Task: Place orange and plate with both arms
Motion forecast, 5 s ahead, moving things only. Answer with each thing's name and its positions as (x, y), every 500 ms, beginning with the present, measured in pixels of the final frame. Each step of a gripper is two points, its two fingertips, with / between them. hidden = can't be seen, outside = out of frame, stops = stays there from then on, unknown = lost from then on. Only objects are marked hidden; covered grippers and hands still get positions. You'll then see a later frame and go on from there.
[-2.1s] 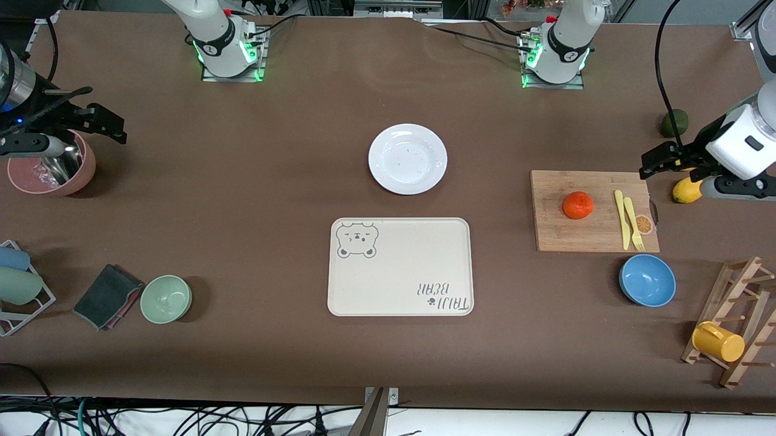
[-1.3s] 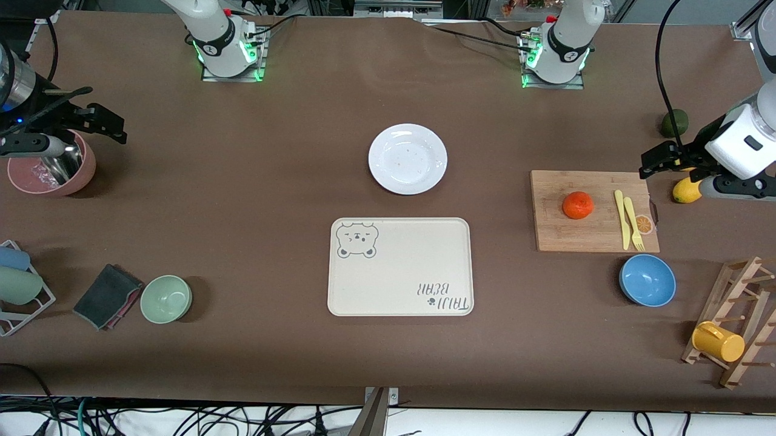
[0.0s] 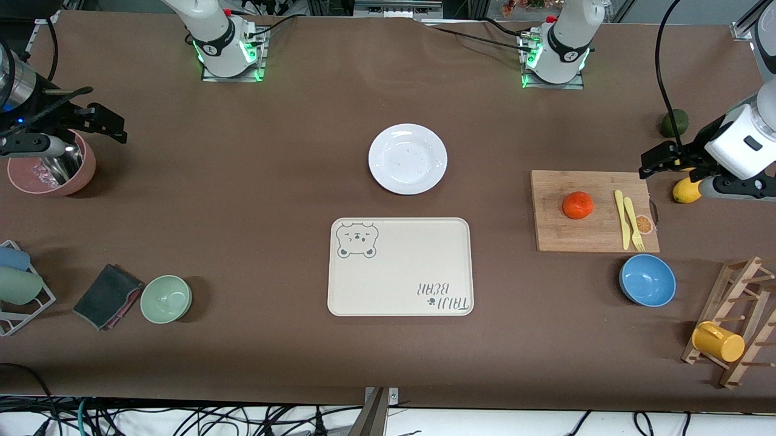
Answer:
robot's left gripper: (642, 174)/(688, 177) (642, 174)/(688, 178) (633, 180)/(677, 182) (606, 203)/(644, 203) (581, 210)/(614, 211) (571, 206)/(603, 206) (567, 207)/(598, 207) (564, 209)/(595, 209) (564, 210)/(591, 210) (565, 211)/(589, 211) (526, 211)/(551, 208)

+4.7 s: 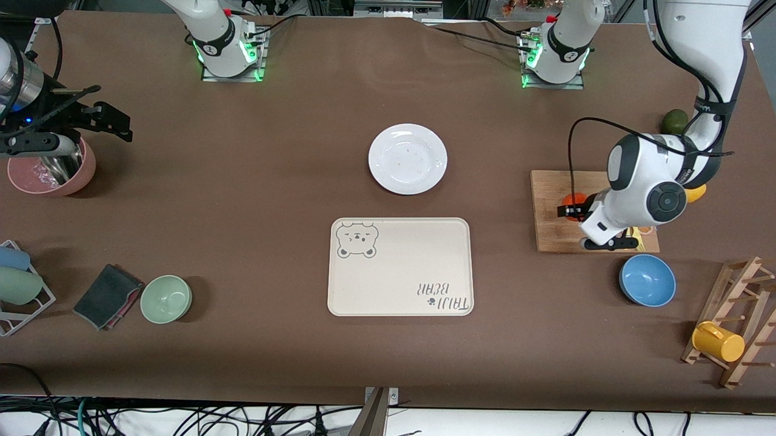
orange: (576, 206) hidden hidden hidden hidden hidden hidden (401, 148) stops
robot's left gripper: (562, 212)/(586, 211) (488, 200)/(512, 196) (424, 174)/(448, 169) (388, 152)/(410, 148) (387, 154)/(416, 148) (413, 177)/(445, 165) (504, 225)/(536, 209) (601, 240)/(634, 229) (641, 236)/(676, 224) (664, 194)/(710, 188) (646, 176)/(691, 172)
robot's right gripper: (81, 139)/(128, 137) (81, 139)/(128, 137) (81, 139)/(128, 137) (81, 139)/(128, 137) (82, 139)/(129, 137) (83, 139)/(130, 137) (133, 131)/(178, 124) (228, 142)/(260, 130) (300, 169)/(326, 162) (355, 170)/(378, 164) (367, 165)/(383, 154)

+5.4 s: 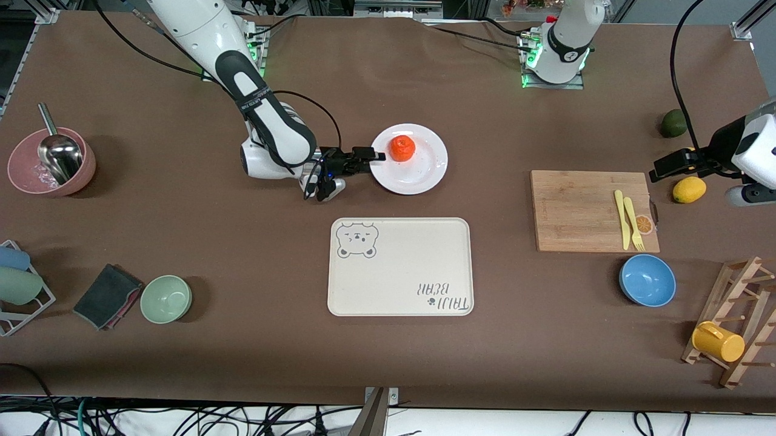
orange: (403, 148) (410, 154) (417, 160) (424, 166) (422, 198) (419, 232) (418, 260) (423, 266) stops
white plate: (409, 159) (413, 159) (417, 159) (422, 160) (420, 192) (418, 225) (416, 253) (419, 259) stops
robot's right gripper: (371, 167)/(384, 157) (378, 168)/(389, 160) (389, 165)/(394, 162) (393, 167)/(393, 166) (381, 191)/(382, 190) (370, 232)/(371, 232) (386, 254)/(387, 254) (377, 262)/(388, 255) (322, 270)/(350, 250) (192, 269)/(231, 250) (77, 193)/(126, 179)

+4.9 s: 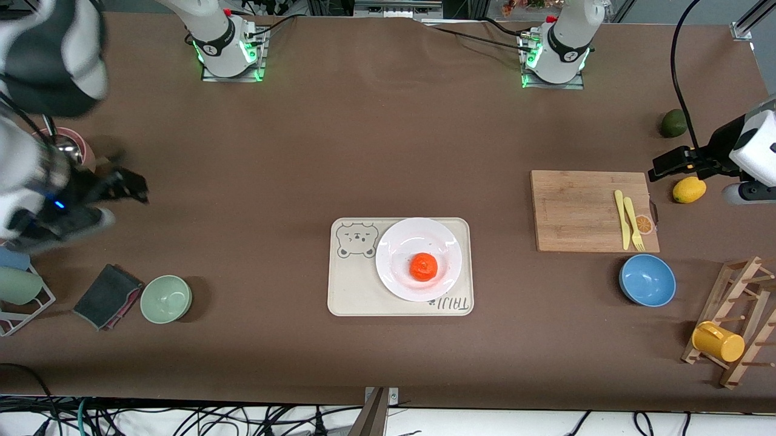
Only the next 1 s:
robot's right gripper: (94, 214)/(142, 198) (80, 162)/(126, 162) (68, 150)/(115, 151)

